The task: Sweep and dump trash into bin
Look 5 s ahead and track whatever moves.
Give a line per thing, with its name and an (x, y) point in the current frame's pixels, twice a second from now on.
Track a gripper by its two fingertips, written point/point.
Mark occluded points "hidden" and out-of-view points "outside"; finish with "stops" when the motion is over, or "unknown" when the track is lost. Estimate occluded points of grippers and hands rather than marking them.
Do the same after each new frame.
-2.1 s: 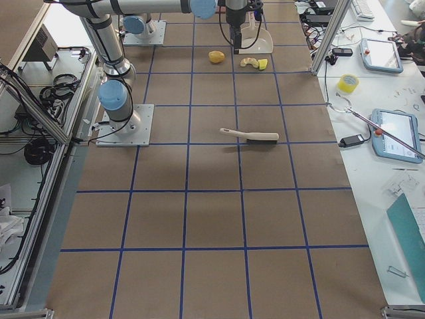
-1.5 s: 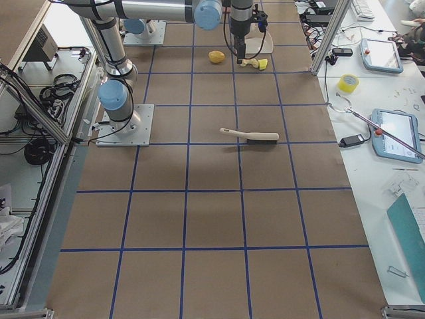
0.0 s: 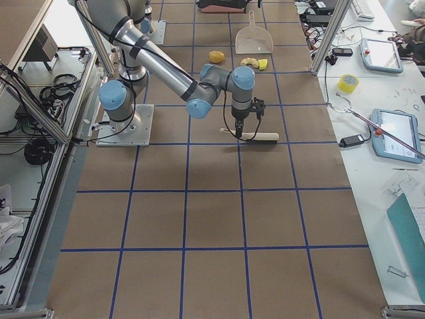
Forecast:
beige hand brush with black bristles: (254, 137) (254, 137) (254, 137) (256, 133) (258, 123) (259, 101) (261, 79) (260, 70) (257, 67) (254, 64) (251, 56)
robot's left gripper: (259, 10)/(246, 14) (264, 16)/(250, 17) (262, 22)/(248, 23) (260, 24)/(247, 24) (256, 25)/(248, 26) stops
robot's right gripper: (239, 122)/(238, 137) (234, 125)/(233, 139) (233, 130)/(232, 138) (233, 132)/(233, 137) (234, 117)/(234, 121) (236, 88)/(237, 92) (240, 71)/(240, 75) (239, 66)/(239, 70) (236, 64)/(236, 68) (234, 60)/(234, 64) (233, 50)/(233, 54)

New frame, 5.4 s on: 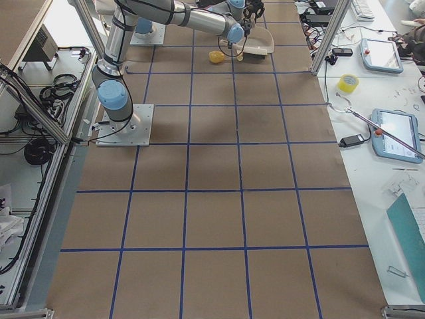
beige hand brush with black bristles: (248, 50) (250, 48) (251, 45) (252, 42) (241, 48) (229, 54) (219, 58) (219, 50) (219, 43) (225, 43) (234, 44)
beige dustpan: (255, 39) (253, 37) (250, 35) (248, 33) (237, 36) (225, 38) (216, 40) (215, 40) (214, 39) (218, 35) (223, 23)
orange potato-like lump: (216, 57) (216, 57) (216, 57) (216, 57) (217, 56) (217, 56) (217, 53) (219, 45) (220, 36) (222, 32) hidden
tan croissant piece: (242, 54) (240, 49) (239, 43) (238, 37) (226, 41) (214, 45) (204, 47) (203, 46) (203, 44) (206, 40) hidden
yellow sponge piece: hidden hidden hidden (241, 30) (230, 33) (219, 36) (210, 38) (209, 37) (208, 36) hidden hidden
robot's left gripper: (255, 25)/(250, 25) (255, 25)/(250, 25) (255, 25)/(250, 25) (247, 19)/(242, 19) (228, 19)/(223, 19) (216, 23)/(211, 23) (216, 25)/(211, 25) (216, 25)/(212, 25) (216, 25)/(212, 25) (218, 23)/(214, 23) (221, 10)/(216, 11)
robot's right gripper: (230, 45)/(230, 48) (230, 37)/(229, 41) (232, 33)/(231, 37) (233, 35)/(232, 38) (212, 44)/(211, 48) (201, 55)/(201, 58) (201, 53)/(200, 56) (202, 46)/(201, 49) (202, 34)/(200, 37) (204, 34)/(203, 37) (216, 38)/(215, 42)

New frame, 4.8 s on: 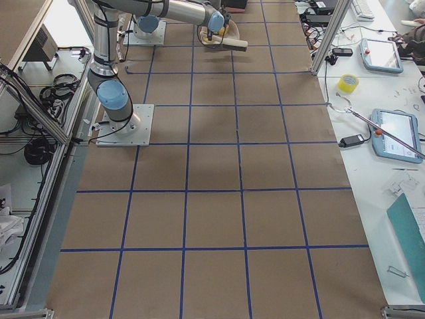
beige hand brush with black bristles: (229, 43) (243, 55) (257, 77) (263, 95) (262, 110) (261, 125) (259, 134) (257, 135) (255, 136) stops
beige dustpan: (220, 32) (225, 18) hidden hidden hidden hidden hidden hidden (262, 15) (260, 23) (257, 34)
robot's left gripper: (220, 16)/(216, 17) outside outside outside outside outside outside outside outside (260, 11)/(255, 12) (259, 20)/(254, 20)
robot's right gripper: (211, 37)/(211, 41) (224, 43)/(224, 47) (238, 70)/(238, 74) (245, 97)/(245, 102) (244, 121)/(244, 125) (240, 127)/(240, 132) (237, 130)/(237, 134) (235, 130)/(235, 135) stops

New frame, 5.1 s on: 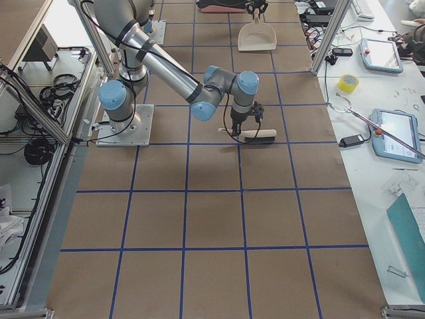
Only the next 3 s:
robot's left gripper: (259, 21)/(254, 21) (257, 25)/(252, 25) (256, 26)/(250, 26) (258, 18)/(246, 19) outside/(221, 2) outside outside
robot's right gripper: (234, 130)/(234, 136) (236, 127)/(236, 137) (241, 113)/(242, 129) (243, 77)/(245, 92) (232, 47)/(233, 61) (228, 42)/(229, 55) (233, 38)/(235, 51)

